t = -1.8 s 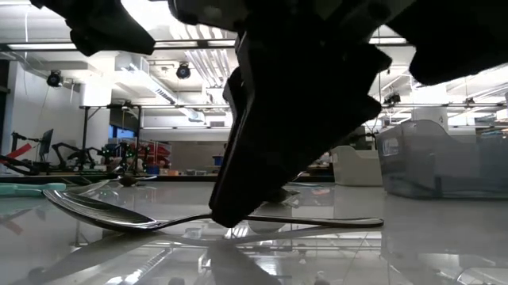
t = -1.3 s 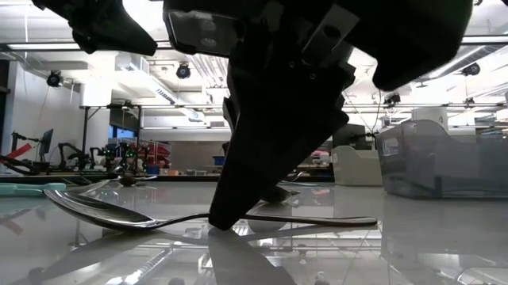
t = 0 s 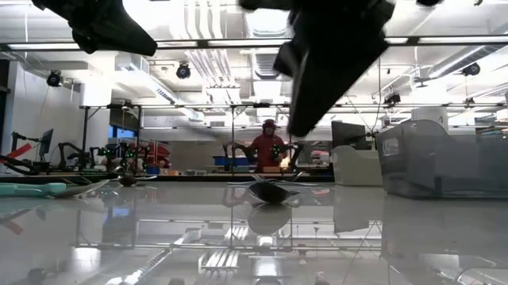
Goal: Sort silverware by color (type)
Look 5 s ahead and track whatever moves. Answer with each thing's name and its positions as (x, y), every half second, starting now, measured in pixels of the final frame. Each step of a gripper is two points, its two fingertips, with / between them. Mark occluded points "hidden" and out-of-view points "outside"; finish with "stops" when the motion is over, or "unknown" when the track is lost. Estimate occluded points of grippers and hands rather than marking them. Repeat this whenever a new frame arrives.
silver metal spoon: (287, 131) (365, 84) hidden hidden hidden hidden hidden hidden hidden hidden hidden
teal-handled spoon: (24, 188) (24, 188) (24, 188) (24, 188) (24, 188) (24, 188) (24, 188) (24, 188) (26, 188) (30, 188) (40, 174)
robot's left gripper: (154, 53)/(155, 48) (154, 53)/(155, 49) (153, 54)/(155, 50) (153, 54)/(155, 50) (104, 106)/(103, 101) (34, 139)/(31, 135) (34, 145)/(22, 145) (31, 167)/(13, 170) (45, 184)/(28, 188) (49, 196)/(36, 200) (49, 194)/(41, 198)
robot's right gripper: (298, 134)/(298, 134) (374, 91)/(374, 91) (448, 113)/(448, 113) (452, 127)/(453, 129) (390, 76)/(388, 85) (386, 111)/(381, 115) (379, 111)/(373, 113) (376, 111)/(370, 112) (374, 109)/(368, 110) (372, 108)/(367, 109) (362, 97)/(357, 100)

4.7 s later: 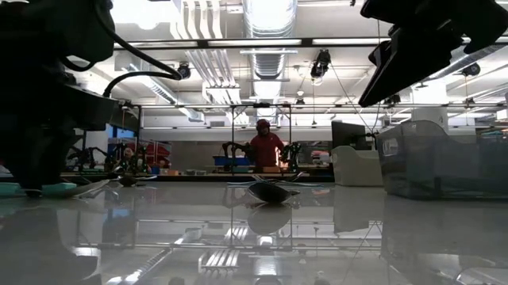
teal-handled spoon: (30, 188) (47, 165) (64, 141) (172, 94) (257, 67) (285, 57) (289, 52) (289, 52) (294, 54) (310, 50) (351, 79)
robot's left gripper: (47, 195)/(38, 199) (51, 192)/(46, 195) (94, 144)/(91, 147) (213, 67)/(215, 68) (270, 27)/(274, 25) (292, 8)/(296, 5) (292, 5)/(296, 2) (292, 5)/(295, 2) (291, 6)/(295, 3) (284, 15)/(289, 13) (280, 24)/(286, 22)
robot's right gripper: (366, 102)/(362, 104) (360, 96)/(356, 99) (347, 89)/(345, 91) (339, 54)/(339, 60) (314, 19)/(318, 28) (316, 29)/(321, 34) (294, 39)/(300, 41) (288, 42)/(295, 45) (284, 49)/(289, 50) (292, 39)/(293, 39) (347, 77)/(348, 77)

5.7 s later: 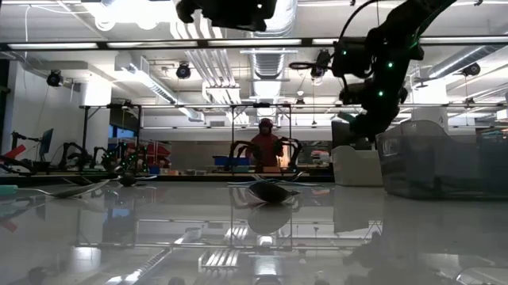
teal-handled spoon: (44, 192) (44, 192) (44, 192) (44, 192) (37, 192) (37, 192) (37, 192) (65, 172) (140, 130) (215, 88) (246, 69)
robot's left gripper: (256, 28)/(262, 28) (225, 37)/(231, 38) (104, 122)/(103, 122) (3, 179)/outside outside outside outside (47, 178)/(46, 179) (193, 87)/(194, 88) (244, 58)/(246, 58) (249, 63)/(251, 63)
robot's right gripper: (370, 137)/(371, 136) (367, 128)/(372, 123) (352, 102)/(357, 102) (349, 104)/(354, 104) (349, 104)/(354, 104) (349, 104)/(354, 104) (348, 103)/(354, 104) (348, 104)/(354, 104) (326, 86)/(331, 90) (283, 49)/(287, 56) (259, 49)/(264, 57)

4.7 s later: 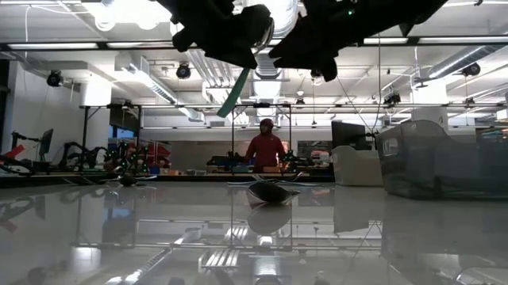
teal-handled spoon: (245, 71) (248, 67) (259, 60) (266, 62) (305, 71) (338, 109) (362, 144) hidden hidden hidden hidden
robot's left gripper: (251, 65)/(252, 65) (251, 61)/(252, 61) (262, 50)/(264, 50) (271, 52)/(273, 52) (270, 49)/(274, 48) (269, 50)/(273, 49) (266, 43)/(270, 43) (192, 81)/(194, 80) outside outside outside
robot's right gripper: (270, 55)/(274, 62) (259, 43)/(263, 51) (258, 38)/(262, 46) (260, 43)/(260, 43) (285, 56)/(285, 57) (351, 92)/(351, 92) (361, 135)/(361, 135) (356, 129)/(359, 126) (351, 95)/(356, 94) (350, 86)/(356, 86) (350, 87)/(356, 87)

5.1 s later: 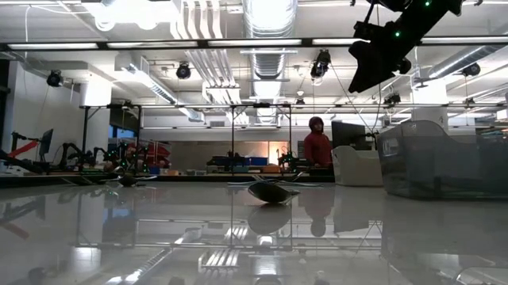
robot's left gripper: outside outside outside outside outside outside (51, 167)/(51, 167) (216, 82)/(216, 82) (270, 56)/(270, 56) (271, 64)/(271, 64) (271, 63)/(271, 63)
robot's right gripper: (350, 87)/(356, 87) (350, 87)/(356, 87) (350, 87)/(356, 87) (350, 88)/(356, 88) (352, 89)/(358, 89) (352, 90)/(359, 90) (351, 90)/(358, 91) (327, 77)/(331, 83) (296, 51)/(297, 56) (273, 41)/(276, 48) (263, 38)/(265, 44)

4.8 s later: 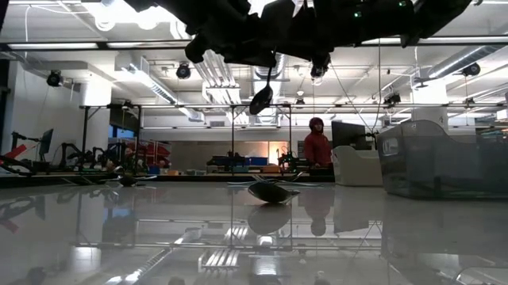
dark metal spoon: (268, 75) (269, 77) (298, 79) (378, 92) (445, 109) (462, 120) hidden hidden hidden hidden hidden
robot's left gripper: (271, 63)/(271, 63) (271, 63)/(271, 63) (270, 63)/(275, 63) (263, 67)/(270, 67) (252, 60)/(259, 61) (240, 58)/(246, 58) (232, 65)/(238, 66) (208, 73)/(214, 73) (200, 69)/(205, 69) (193, 72)/(198, 72) (190, 74)/(194, 75)
robot's right gripper: (265, 37)/(267, 44) (267, 44)/(267, 45) (286, 61)/(287, 61) (356, 73)/(356, 73) (419, 112)/(419, 112) (439, 121)/(438, 121) (410, 88)/(404, 92) (321, 54)/(312, 53) (298, 141)/(287, 136) (291, 161)/(280, 158) (287, 194)/(275, 190)

